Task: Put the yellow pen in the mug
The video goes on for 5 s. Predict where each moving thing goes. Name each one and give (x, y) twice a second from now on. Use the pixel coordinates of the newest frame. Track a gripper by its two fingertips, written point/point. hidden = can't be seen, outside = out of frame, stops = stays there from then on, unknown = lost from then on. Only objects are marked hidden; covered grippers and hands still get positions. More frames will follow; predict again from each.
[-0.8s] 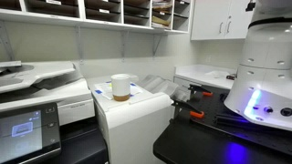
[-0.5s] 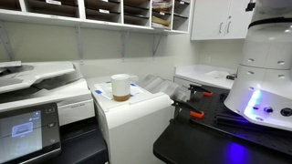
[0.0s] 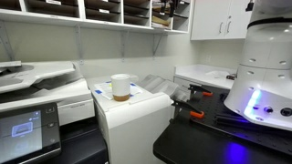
gripper: (170, 17)/(162, 13) (160, 29)/(153, 26) (159, 31)/(153, 28) (142, 45)/(137, 44) (132, 62)/(126, 63) (130, 74)/(124, 76) (129, 76)/(122, 78) (122, 77)/(116, 80) (120, 82)/(114, 85) (119, 83)/(115, 86) (117, 85)/(115, 87)

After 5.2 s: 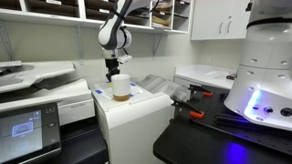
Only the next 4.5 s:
yellow pen: (116, 85) (116, 83) (115, 80) (114, 78) (108, 74) (108, 64) (114, 65) (115, 69) (120, 83) (120, 86)
gripper: (116, 86)/(115, 87) (115, 83)/(114, 84) (113, 80)/(114, 81) (111, 78)/(113, 79) (103, 72)/(106, 73) (104, 64)/(108, 64) (110, 64)/(114, 64) (111, 68)/(115, 68) (110, 71)/(122, 70) (107, 69)/(122, 66)

